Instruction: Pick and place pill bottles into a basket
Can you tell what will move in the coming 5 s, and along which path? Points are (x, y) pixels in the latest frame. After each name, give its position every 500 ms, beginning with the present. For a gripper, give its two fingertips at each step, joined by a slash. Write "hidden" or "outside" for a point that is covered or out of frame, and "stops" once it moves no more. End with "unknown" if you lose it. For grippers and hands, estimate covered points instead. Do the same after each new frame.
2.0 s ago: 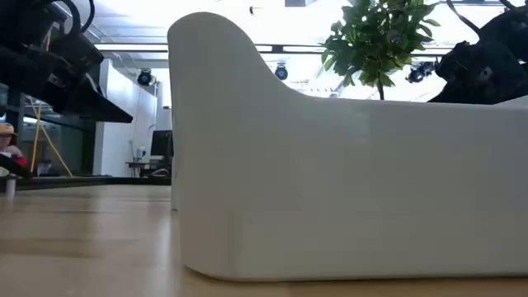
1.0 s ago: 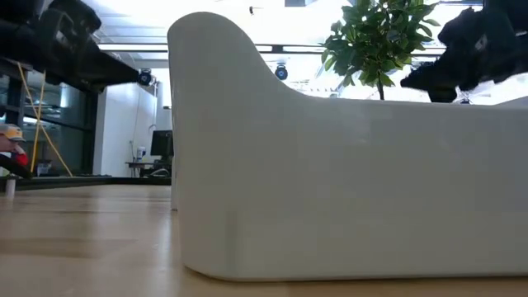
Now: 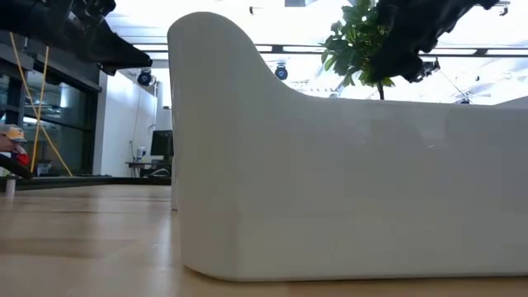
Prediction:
small white pill bottle: hidden hidden hidden hidden hidden hidden hidden hidden hidden (323, 71) (349, 84)
robot's right gripper: (367, 68)/(366, 84) (361, 97)/(361, 118) (358, 111)/(358, 131) (354, 133)/(358, 148) (347, 137)/(353, 151) (347, 138)/(354, 152) (350, 155)/(357, 166) (353, 156)/(357, 163) (349, 140)/(353, 148) (321, 39)/(326, 57) outside

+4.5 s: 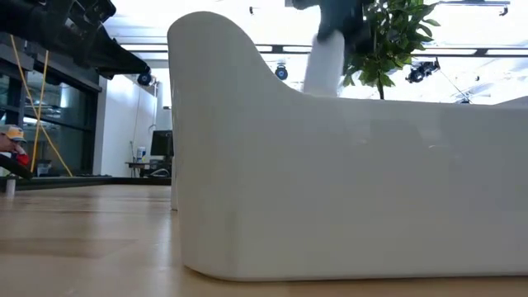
small white pill bottle: (323, 71) (349, 84) (375, 97) (396, 108) (397, 111) (398, 129) (398, 136) hidden hidden hidden hidden
robot's right gripper: (321, 39)/(326, 57) outside (409, 49)/(411, 75) (382, 84)/(391, 98) (389, 81)/(400, 96) (376, 108)/(391, 123) (368, 98)/(390, 122) (328, 32)/(356, 77) (286, 56)/(307, 74) (317, 89)/(331, 97) (311, 122)/(329, 127)

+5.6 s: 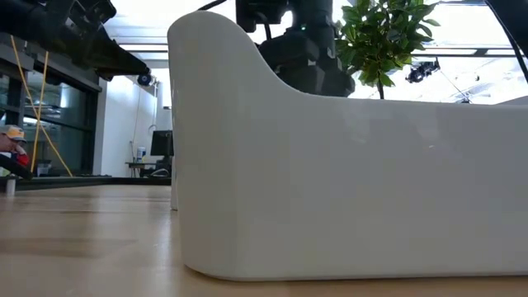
wide white pill bottle: hidden hidden hidden hidden hidden hidden hidden (385, 15) (444, 88) (493, 147) (497, 149)
robot's right gripper: (306, 133)/(325, 136) (301, 136)/(322, 141) (300, 150)/(323, 155) (306, 151)/(321, 154) (308, 151)/(318, 153) (312, 135)/(321, 138) (305, 27)/(314, 41) outside (482, 40)/(479, 65) (488, 102)/(487, 120) (484, 91)/(483, 128)

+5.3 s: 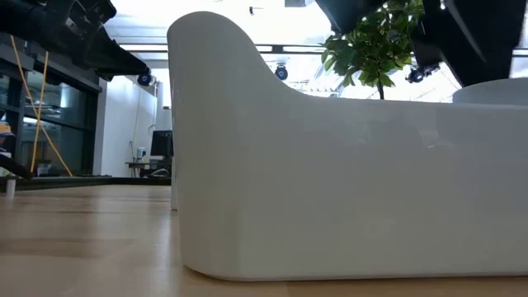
small white pill bottle: hidden hidden hidden hidden hidden hidden hidden hidden hidden (263, 48) (304, 34)
robot's right gripper: (488, 55)/(485, 107) outside/(364, 14) (278, 87)/(304, 99) (268, 127)/(295, 137) (255, 130)/(282, 143) (250, 143)/(279, 156) (253, 151)/(277, 161) (259, 151)/(274, 158) (265, 150)/(279, 157) (265, 77)/(278, 87) outside/(307, 10)

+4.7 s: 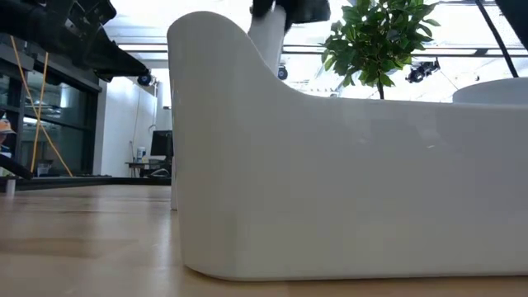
small white pill bottle: (263, 48) (321, 38) (337, 86) (352, 117) (331, 134) (331, 134) (333, 133) (338, 142) hidden hidden hidden
robot's right gripper: (266, 19)/(278, 36) (329, 3)/(340, 27) (326, 60)/(340, 83) (339, 85)/(352, 102) (321, 96)/(335, 111) (321, 95)/(336, 110) (324, 93)/(338, 109) (331, 103)/(344, 119) (338, 122)/(350, 137) (330, 110)/(353, 140) (278, 22)/(308, 72)

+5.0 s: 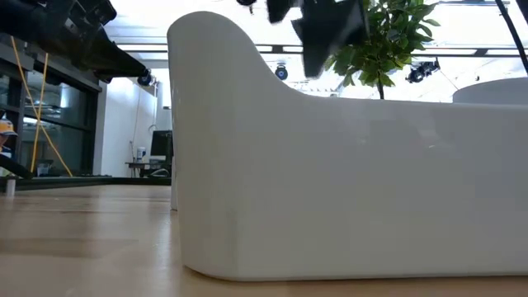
robot's right gripper: (278, 22)/(308, 72) (253, 54)/(278, 70) (271, 120)/(292, 126) (268, 138)/(289, 143) (263, 150)/(284, 154) (265, 156)/(285, 158) (262, 173)/(283, 174) (266, 173)/(284, 174) (271, 173)/(280, 174) (277, 173)/(283, 174) (276, 145)/(282, 147)

